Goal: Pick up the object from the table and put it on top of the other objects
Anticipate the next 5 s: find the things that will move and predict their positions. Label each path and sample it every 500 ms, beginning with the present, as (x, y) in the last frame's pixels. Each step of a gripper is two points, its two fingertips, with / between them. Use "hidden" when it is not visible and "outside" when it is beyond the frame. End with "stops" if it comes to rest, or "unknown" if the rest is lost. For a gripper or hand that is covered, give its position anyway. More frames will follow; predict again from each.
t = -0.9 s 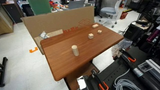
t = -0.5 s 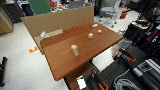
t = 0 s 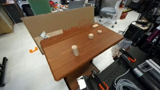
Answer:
small wooden block with hole: (100, 32) (100, 32) (100, 32) (100, 32) (100, 32) (100, 32) (100, 32) (100, 31) (100, 31) (101, 30) (100, 28)
black two-finger gripper: outside outside outside (110, 17)/(114, 14) (105, 24)/(110, 21) (103, 28)/(108, 24) (102, 31)/(106, 27) (101, 32)/(104, 28) (99, 32)/(102, 29) (99, 32)/(101, 29) (98, 30)/(100, 27)

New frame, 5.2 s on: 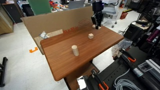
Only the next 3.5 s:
small wooden block with hole: (99, 28) (96, 30) (94, 33) (92, 34) stops
black two-finger gripper: (97, 29)/(100, 27) (94, 32)/(97, 29) (92, 34)/(95, 31) (90, 35)/(94, 32) (89, 35)/(94, 33) (87, 34)/(95, 31) (90, 26)/(99, 23) (95, 17)/(105, 14)

